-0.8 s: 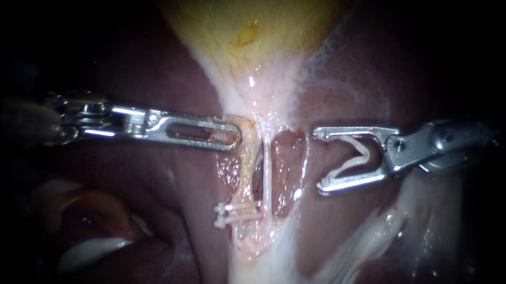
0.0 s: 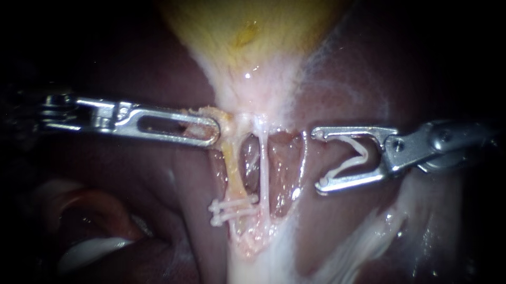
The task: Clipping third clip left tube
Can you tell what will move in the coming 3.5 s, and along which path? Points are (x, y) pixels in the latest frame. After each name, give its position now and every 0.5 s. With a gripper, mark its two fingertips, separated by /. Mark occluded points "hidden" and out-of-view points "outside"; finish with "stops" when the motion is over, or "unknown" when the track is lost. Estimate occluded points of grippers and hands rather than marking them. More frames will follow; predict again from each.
white surgical clip: (345, 157) (329, 166) (304, 174) (273, 180) (247, 184) (243, 177) (239, 171) (236, 167)
right gripper: (311, 133)/(316, 188) (296, 143)/(300, 196) (274, 151)/(276, 202) (247, 158)/(246, 207) (225, 163)/(221, 209) (219, 159)/(216, 200) (213, 155)/(211, 190) (210, 158)/(210, 176)

